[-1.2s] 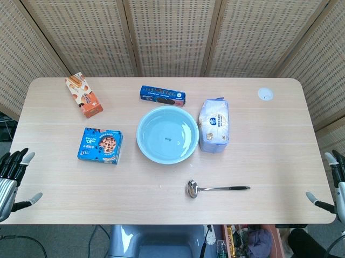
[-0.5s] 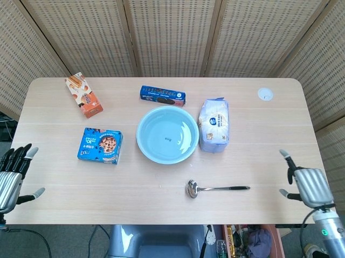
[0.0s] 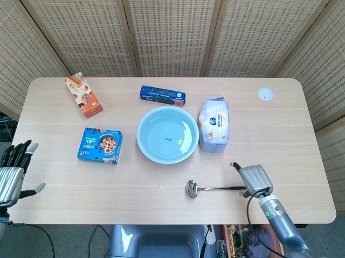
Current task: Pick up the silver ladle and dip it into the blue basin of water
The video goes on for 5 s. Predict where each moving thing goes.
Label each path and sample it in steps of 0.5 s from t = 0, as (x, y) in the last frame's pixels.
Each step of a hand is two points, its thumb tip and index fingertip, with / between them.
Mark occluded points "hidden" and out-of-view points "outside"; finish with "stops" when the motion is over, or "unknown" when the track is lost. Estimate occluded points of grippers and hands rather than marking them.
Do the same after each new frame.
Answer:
silver ladle with black handle: (218, 189) (218, 189) (218, 189) (218, 189) (218, 189) (218, 189) (218, 187) (218, 179) (214, 165) (201, 136) (192, 119)
left robot hand: (45, 184)/(37, 144) (45, 183)/(39, 143) (46, 183)/(40, 143) (47, 184)/(41, 143) (47, 184)/(41, 144) (46, 184)/(40, 144) (46, 183)/(39, 143) (46, 182)/(39, 142) (46, 180)/(39, 141) (47, 179)/(40, 140) (44, 177)/(36, 137)
right robot hand: (240, 193)/(231, 164) (229, 193)/(223, 173) (229, 193)/(226, 179) (232, 193)/(229, 182) (232, 192)/(229, 184) (231, 191)/(229, 184) (232, 188)/(230, 182) (233, 179)/(231, 173) (230, 164)/(229, 158) (217, 135)/(215, 129) (200, 120)/(198, 114)

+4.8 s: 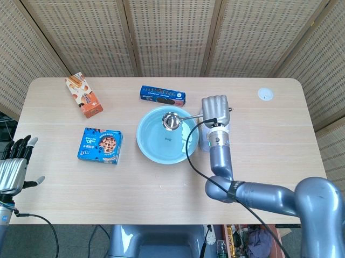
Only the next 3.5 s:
silver ladle with black handle: (196, 117) (187, 122) (184, 119) (184, 126) (183, 132) (185, 130) (190, 126) (195, 125)
right robot hand: (207, 118)/(205, 112) (189, 124)/(187, 118) (184, 123)/(182, 117) (182, 130)/(180, 124) (187, 133)/(185, 128) (195, 130)/(193, 124) (199, 126)/(198, 121) (203, 125)/(201, 120)

